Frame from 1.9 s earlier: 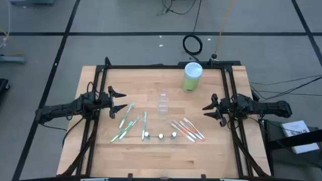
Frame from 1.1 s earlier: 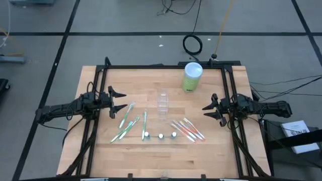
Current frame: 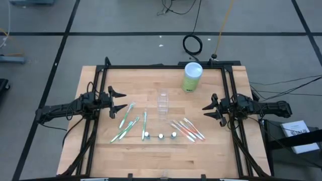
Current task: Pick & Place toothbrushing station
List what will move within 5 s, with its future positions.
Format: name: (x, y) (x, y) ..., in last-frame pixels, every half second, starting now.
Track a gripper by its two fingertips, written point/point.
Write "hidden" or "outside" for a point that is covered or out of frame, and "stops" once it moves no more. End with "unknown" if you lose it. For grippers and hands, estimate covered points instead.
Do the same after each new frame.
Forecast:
robot's right gripper: (204, 114)/(203, 110) (204, 114)/(203, 110) (204, 114)/(203, 110) (204, 114)/(203, 110) (204, 114)/(203, 110) (204, 114)/(203, 110) (204, 114)/(203, 110) (208, 110)/(206, 107) (211, 108)/(209, 104) (195, 114)/(195, 110) (184, 121)/(185, 115)

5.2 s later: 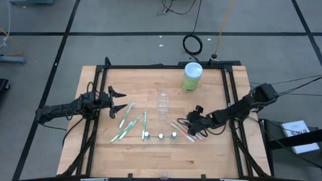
pink and white toothbrush: (194, 128) (194, 128) (194, 128) (194, 128) (194, 127) (193, 124) (188, 119) (183, 111) (179, 103) (171, 97) (164, 93)
robot's right gripper: (184, 122)/(186, 117) (185, 121)/(187, 117) (186, 120)/(186, 119) (185, 119)/(186, 119) (185, 119)/(186, 118) (184, 116)/(184, 116) (177, 113)/(177, 113) (174, 103)/(174, 103) (173, 94)/(173, 93) (169, 87)/(169, 87) (156, 80)/(156, 80)

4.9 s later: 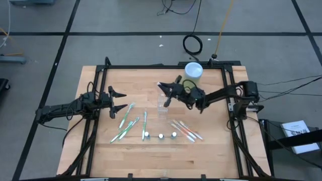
pink and white toothbrush: (165, 93) (162, 91) (160, 90) stops
robot's right gripper: (158, 83)/(158, 83) (152, 74)/(152, 74) (152, 78)/(152, 78) (151, 79)/(152, 78) (150, 82)/(152, 78) (154, 87)/(157, 83) (155, 98)/(157, 94) (172, 114)/(174, 109) (182, 125)/(184, 121) (181, 125)/(182, 121) (182, 119)/(183, 115)

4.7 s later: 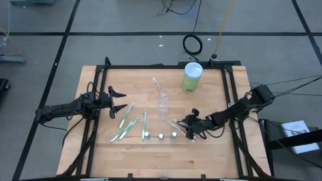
orange and white toothbrush: (191, 130) (191, 128) (191, 126) (191, 125) (190, 124) stops
robot's right gripper: (181, 125)/(182, 121) (181, 115)/(183, 111) (183, 118)/(184, 115) (185, 113)/(187, 109) (186, 112)/(188, 109) (185, 113)/(186, 111) (185, 118)/(185, 116) (183, 119)/(185, 114) (180, 117)/(182, 112) stops

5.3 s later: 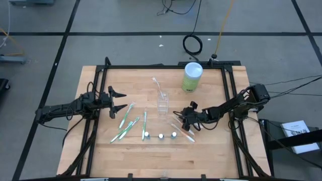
orange and white toothbrush: (188, 123) (188, 123) (188, 122) (187, 117) (185, 112) (183, 107) (181, 99) (181, 91) (170, 87) (162, 83) (161, 83)
robot's right gripper: (180, 116)/(181, 112) (180, 115)/(181, 113) (180, 114)/(181, 113) (177, 112)/(177, 111) (173, 106)/(173, 105) (171, 100)/(172, 99) (172, 90)/(172, 89) (173, 83)/(173, 82) (163, 79)/(163, 78) (155, 74)/(155, 73) (155, 73)/(155, 72)

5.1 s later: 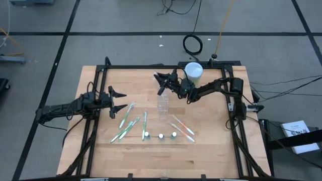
orange and white toothbrush: (161, 83) (160, 86) (160, 89) stops
robot's right gripper: (155, 74)/(156, 73) (154, 78)/(155, 77) (153, 80)/(154, 79) (153, 81)/(154, 80) (154, 83)/(155, 82) (154, 84)/(155, 83) (152, 85)/(154, 82) (152, 86)/(155, 81) (170, 101)/(171, 95) (170, 101)/(172, 96) (170, 97)/(173, 92)

